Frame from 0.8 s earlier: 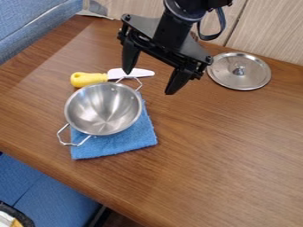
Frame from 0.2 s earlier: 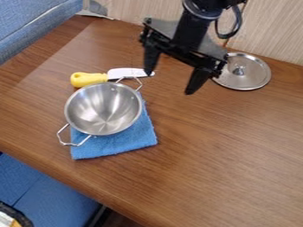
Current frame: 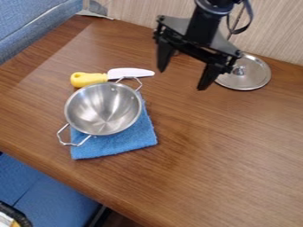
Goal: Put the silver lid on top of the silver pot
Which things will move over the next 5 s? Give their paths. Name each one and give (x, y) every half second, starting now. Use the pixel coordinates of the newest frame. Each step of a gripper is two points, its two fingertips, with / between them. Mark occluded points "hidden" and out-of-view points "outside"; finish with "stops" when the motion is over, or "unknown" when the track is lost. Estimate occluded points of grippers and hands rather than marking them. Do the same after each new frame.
round silver lid: (239, 71) (239, 71) (239, 71) (239, 71) (239, 71) (236, 72) (232, 67) (204, 69) (158, 85) (112, 101) (103, 107)
black robot gripper: (161, 72)/(200, 90) (194, 57)/(231, 71) (211, 57)/(245, 69) (216, 65)/(249, 77) (226, 69)/(246, 76) (227, 72)/(241, 76) (223, 67)/(238, 71) (194, 70)/(210, 74) (148, 87)/(165, 91) (102, 104)/(120, 108) (94, 110)/(111, 114)

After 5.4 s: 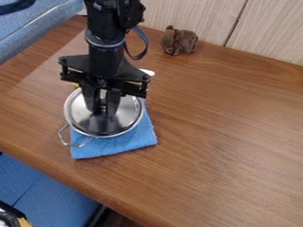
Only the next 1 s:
black robot gripper: (95, 113)/(111, 116) (86, 103)/(124, 113) (87, 72)/(132, 84)

